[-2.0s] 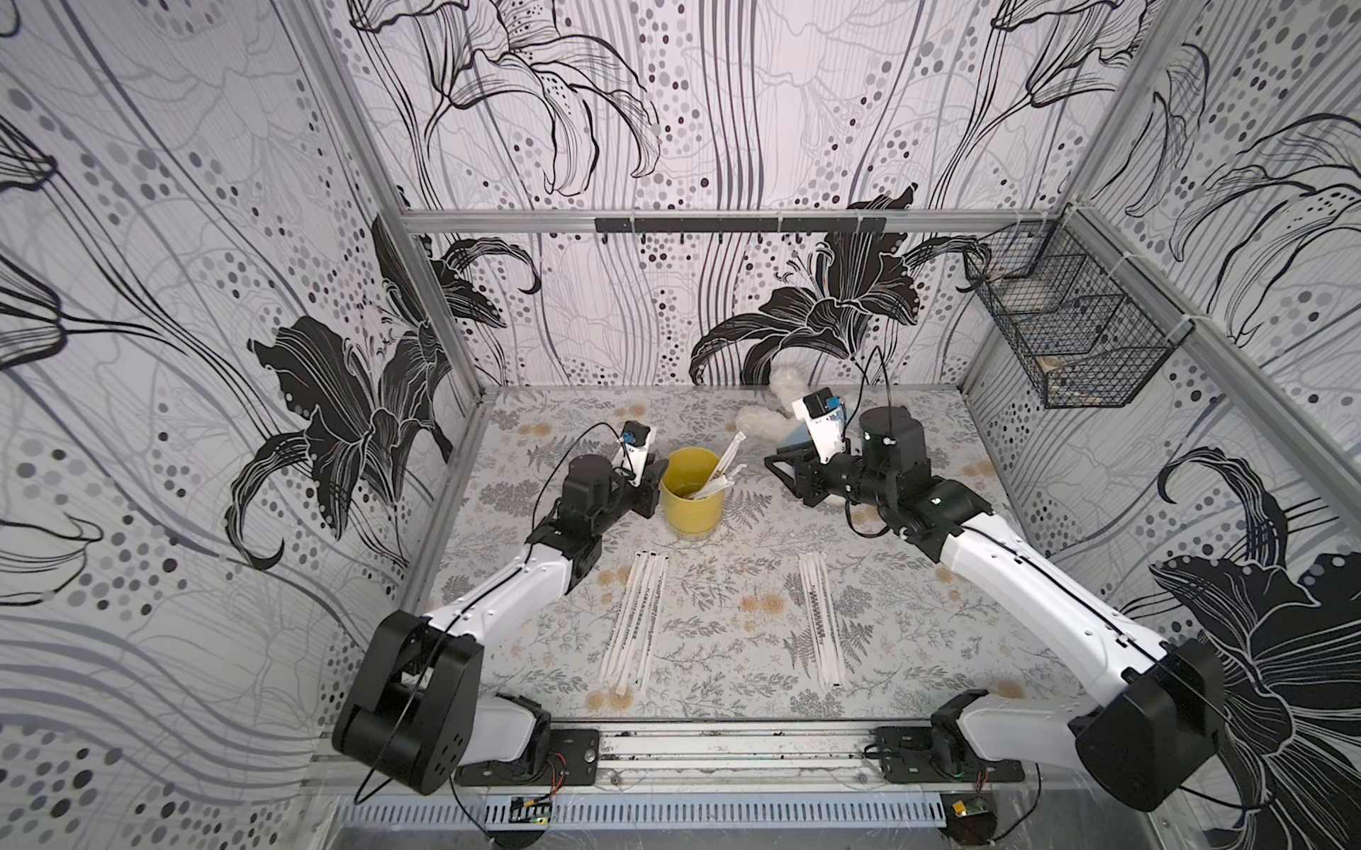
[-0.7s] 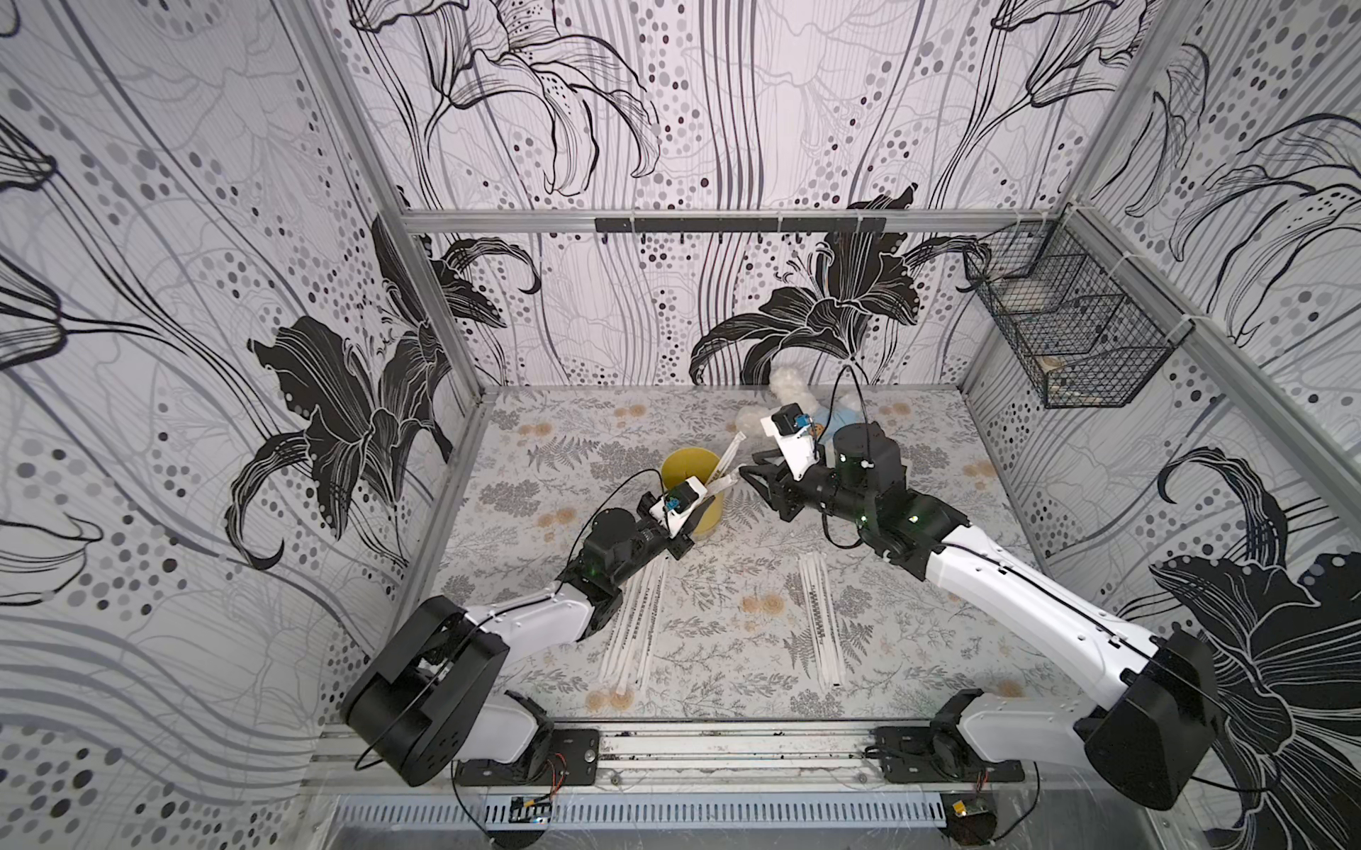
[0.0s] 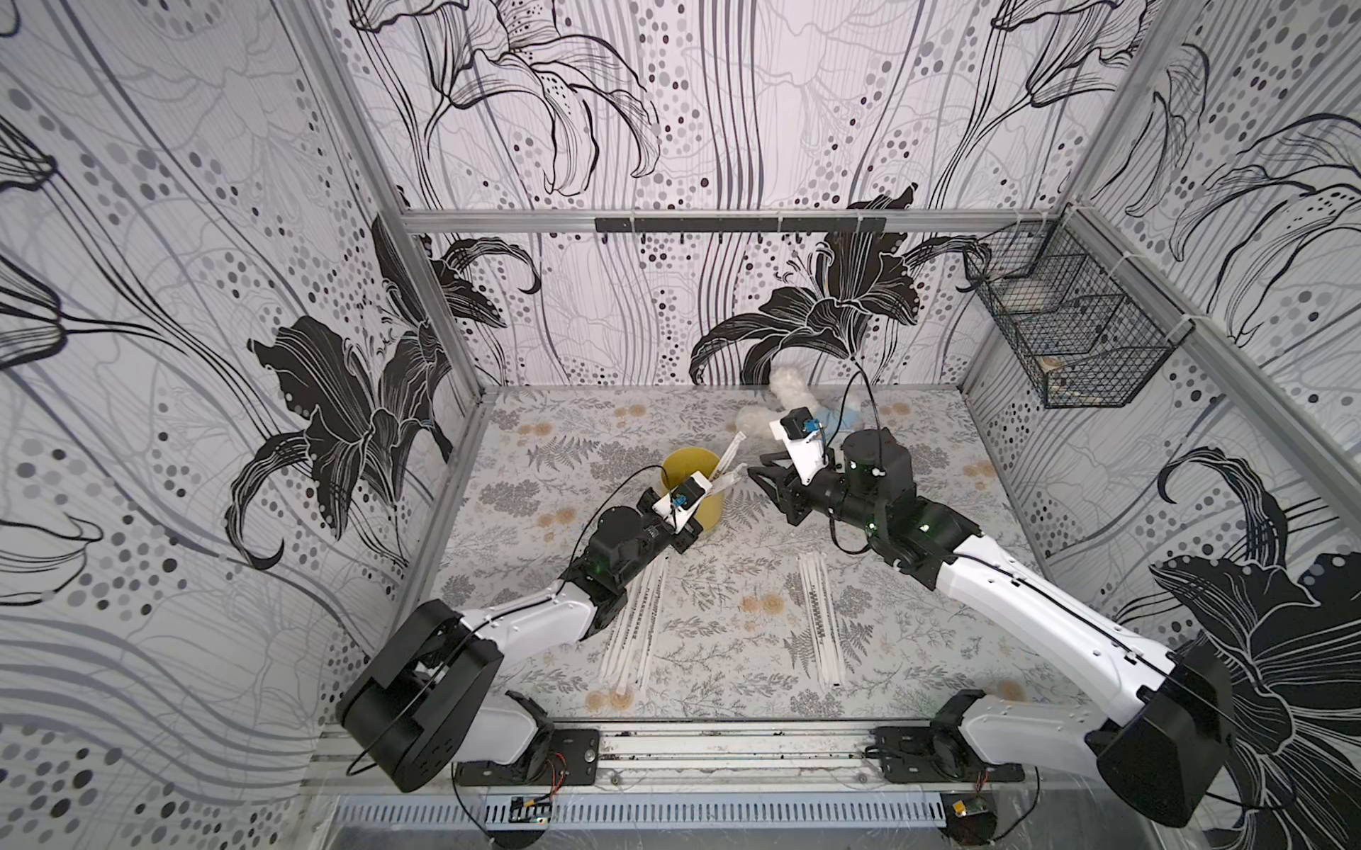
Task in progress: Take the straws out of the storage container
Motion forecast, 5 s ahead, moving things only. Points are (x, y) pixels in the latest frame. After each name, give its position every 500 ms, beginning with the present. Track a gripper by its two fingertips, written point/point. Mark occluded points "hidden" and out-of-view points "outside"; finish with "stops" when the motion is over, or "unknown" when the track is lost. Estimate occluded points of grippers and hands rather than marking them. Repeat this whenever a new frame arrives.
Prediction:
robot's left gripper: (706, 483)/(706, 483) (702, 478)/(713, 490) (699, 485)/(709, 496) (711, 488)/(713, 490) (701, 471)/(701, 471) (672, 449)/(672, 449) (644, 473)/(644, 473) (644, 530)/(644, 530) (649, 556)/(649, 556) (644, 560)/(653, 562) (639, 534)/(648, 536)
robot's right gripper: (748, 469)/(760, 458) (751, 471)/(762, 459) (752, 471)/(764, 459) (754, 470)/(766, 459) (756, 469)/(768, 458) (757, 466)/(769, 455) (710, 489)/(722, 476) (683, 508)/(693, 493) (705, 513)/(717, 498) (721, 506)/(734, 491) (721, 503)/(735, 487)

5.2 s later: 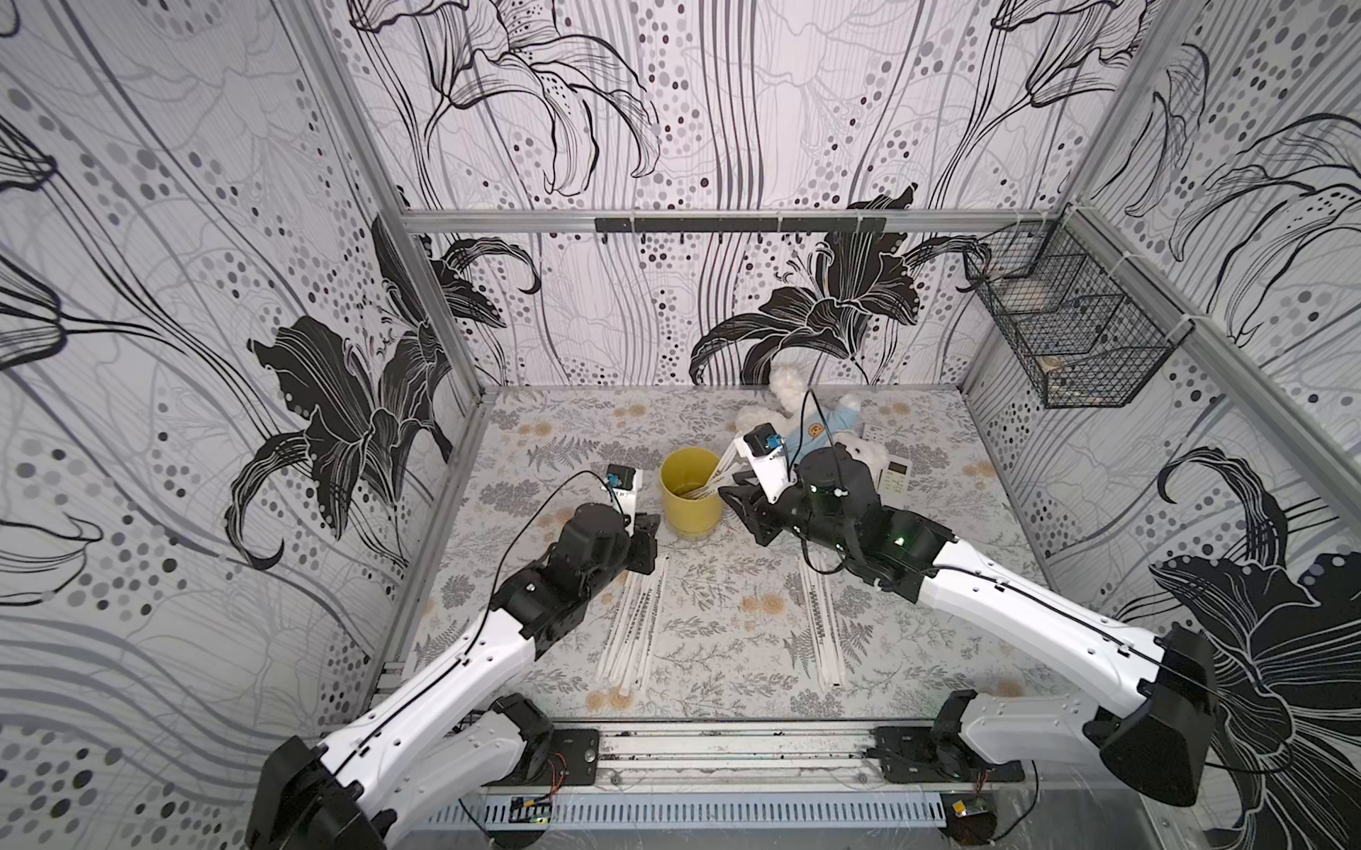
white paper-wrapped straw: (710, 489) (710, 489) (710, 489) (710, 489) (710, 489) (712, 488) (718, 489) (727, 495) (736, 501) (808, 565) (842, 616)
robot's left gripper: (650, 518)/(660, 520) (693, 495)/(706, 505) (707, 476)/(718, 488) (710, 477)/(719, 488) (714, 471)/(721, 480) (720, 468)/(724, 472) (716, 463)/(716, 463) (687, 421)/(687, 421) (731, 459)/(731, 459) (805, 521)/(805, 521) (838, 557)/(838, 557)
robot's right gripper: (719, 490)/(733, 477) (724, 480)/(738, 469) (725, 482)/(742, 470) (726, 482)/(742, 469) (727, 484)/(743, 471) (729, 485)/(745, 473) (730, 484)/(747, 472) (741, 479)/(759, 465) (769, 494)/(796, 475) (818, 524)/(845, 517) (855, 525)/(882, 519)

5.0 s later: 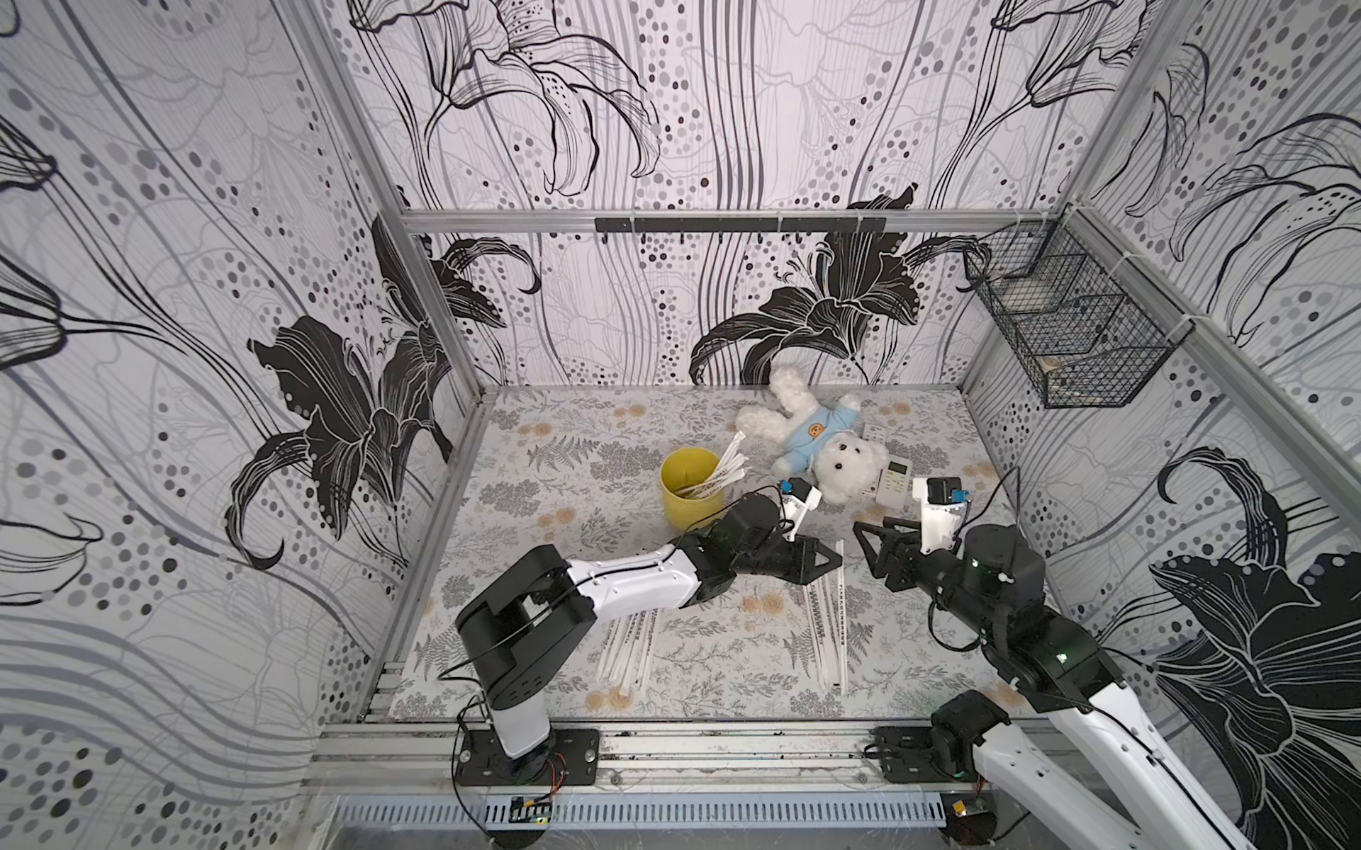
robot's left gripper: (838, 557)/(838, 557) (847, 546)/(847, 546) (831, 539)/(831, 539) (828, 540)/(834, 540) (834, 529)/(843, 530) (754, 479)/(766, 485) (661, 520)/(674, 523) (656, 528)/(670, 531) (659, 527)/(673, 531) stops
robot's right gripper: (855, 525)/(882, 519) (863, 527)/(890, 521) (856, 531)/(884, 525) (854, 531)/(881, 525) (848, 528)/(875, 522) (807, 486)/(828, 477) (719, 452)/(740, 435) (697, 469)/(716, 451) (698, 482)/(712, 468) stops

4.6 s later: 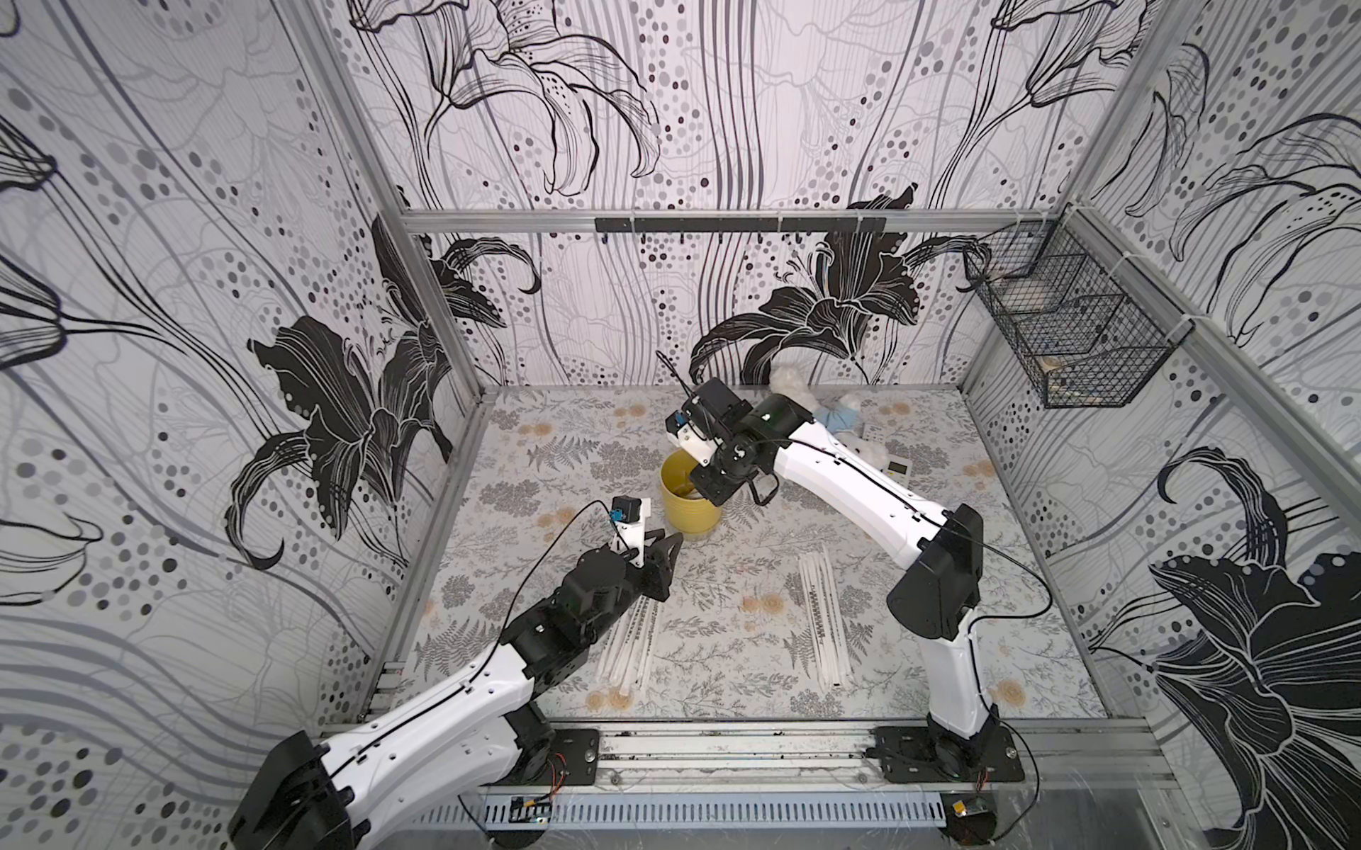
white paper-wrapped straw: hidden hidden hidden (703, 485) (697, 494) (688, 570) (677, 576) (666, 589) (643, 602) (644, 608) (647, 614)
robot's left gripper: (665, 533)/(680, 537) (665, 533)/(680, 537) (665, 533)/(680, 537) (658, 527)/(673, 531) (644, 525)/(659, 529) (625, 522)/(639, 525) (626, 531)/(639, 534) (632, 551)/(645, 552) (626, 551)/(638, 551) stops
robot's right gripper: (699, 488)/(711, 476) (700, 490)/(712, 478) (705, 487)/(709, 483) (714, 479)/(716, 477) (731, 505)/(732, 504) (716, 592)/(718, 591) (696, 605)/(697, 606) (680, 612)/(682, 613) (662, 614)/(669, 618) (647, 617)/(662, 621) (657, 609)/(672, 610)

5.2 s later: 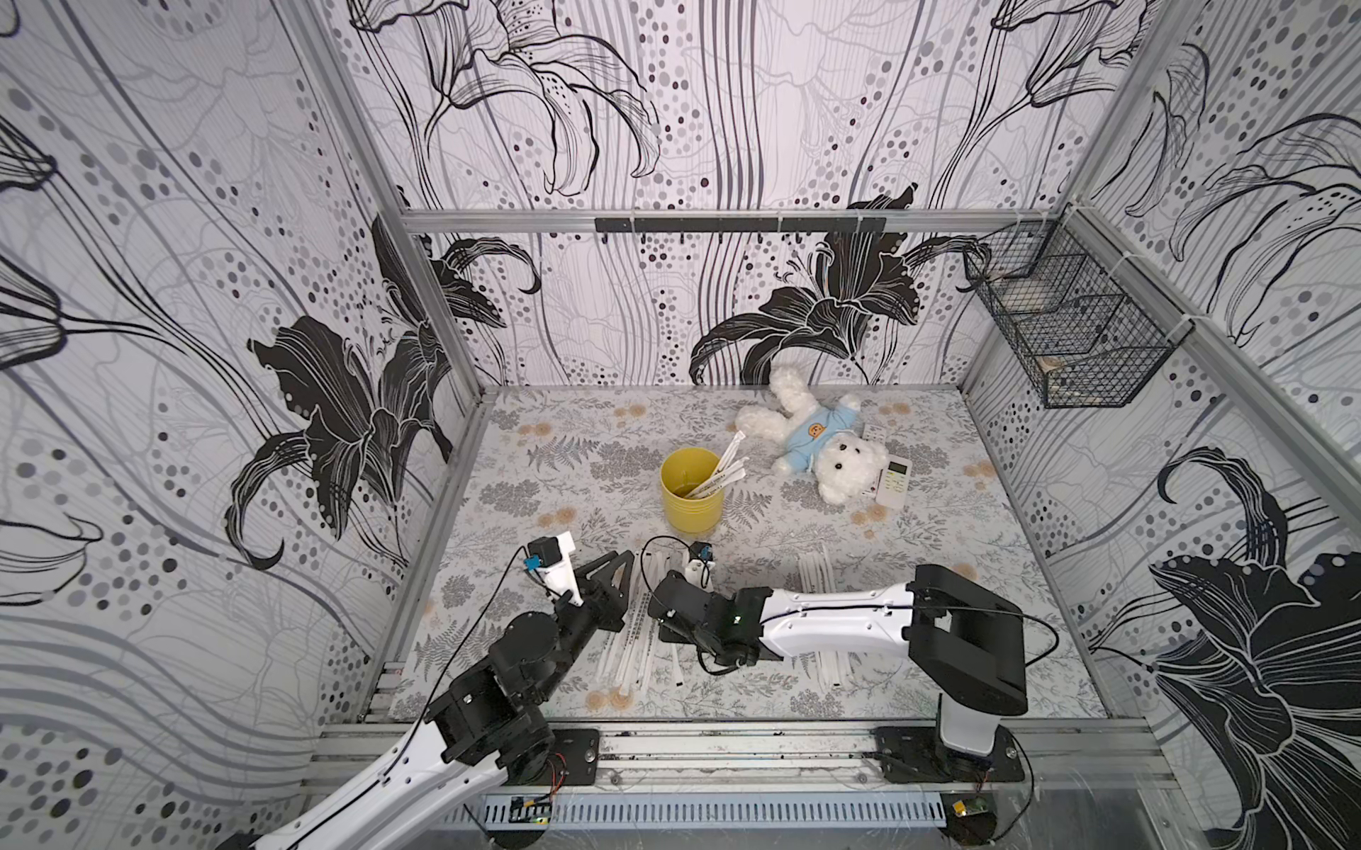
robot's left gripper: (620, 557)/(633, 558) (623, 559)/(637, 561) (625, 560)/(638, 562) (637, 553)/(651, 556) (689, 523)/(703, 531) (708, 486)/(720, 496) (720, 488)/(729, 498) (724, 485)/(724, 485) stops
robot's right gripper: (659, 610)/(675, 611) (647, 623)/(663, 624) (636, 626)/(652, 626) (663, 560)/(682, 557) (737, 490)/(754, 482) (754, 486)/(770, 478) stops

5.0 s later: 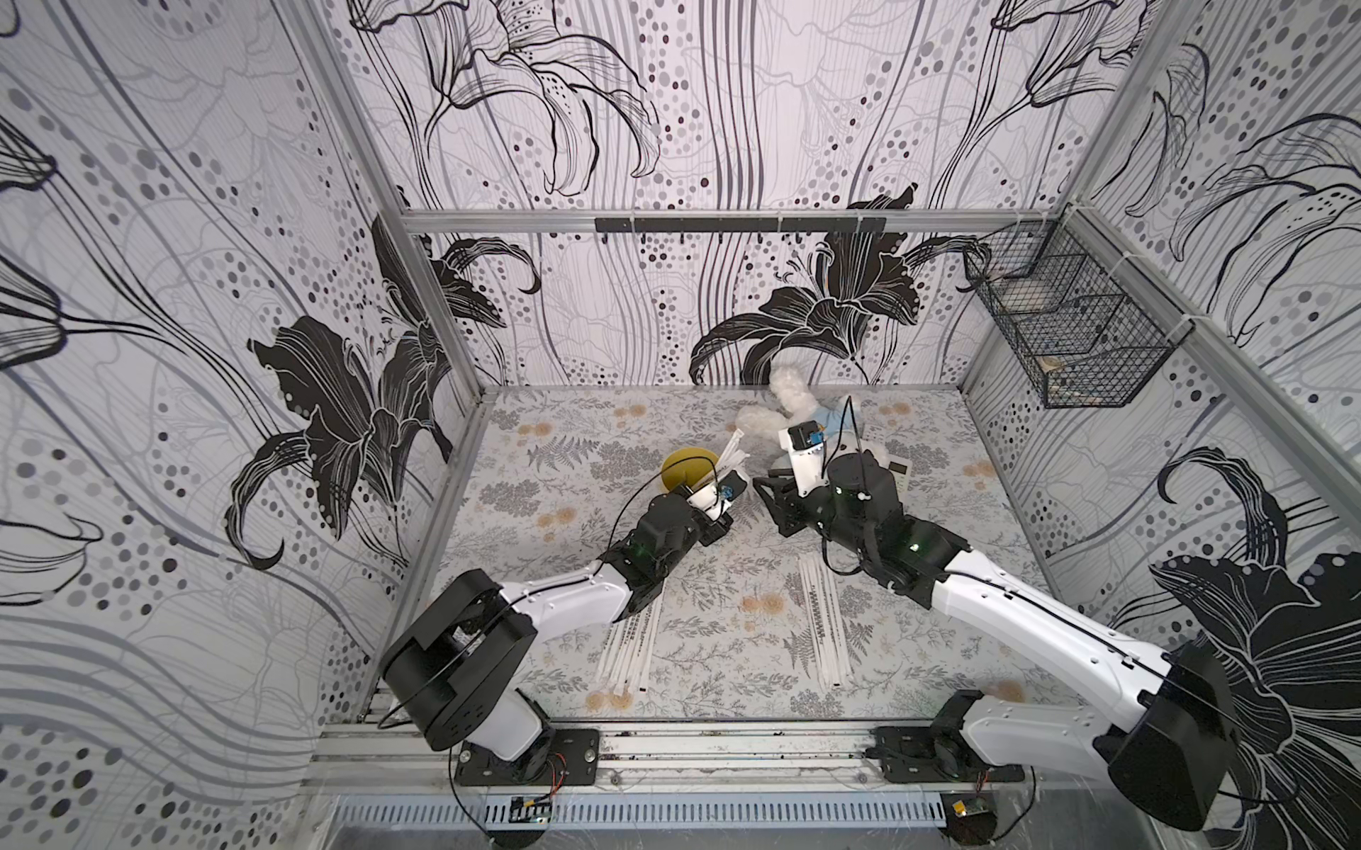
white paper-wrapped straw: (717, 482) (717, 482) (717, 482) (717, 482) (719, 476) (764, 510) (806, 568) (807, 609) stops
robot's left gripper: (722, 478)/(722, 478) (716, 472)/(729, 486) (721, 480)/(722, 482) (720, 473)/(720, 473) (711, 436)/(711, 436) (764, 484)/(764, 484) (809, 539)/(809, 539) (832, 560)/(832, 560) (800, 559)/(808, 560) (785, 564)/(794, 565) (783, 569)/(790, 570)
robot's right gripper: (753, 479)/(767, 472) (753, 482)/(767, 474) (755, 484)/(769, 476) (755, 484)/(769, 476) (769, 477)/(784, 470) (798, 494)/(816, 489) (828, 527)/(845, 525) (853, 535)/(868, 534) (848, 541)/(864, 540) stops

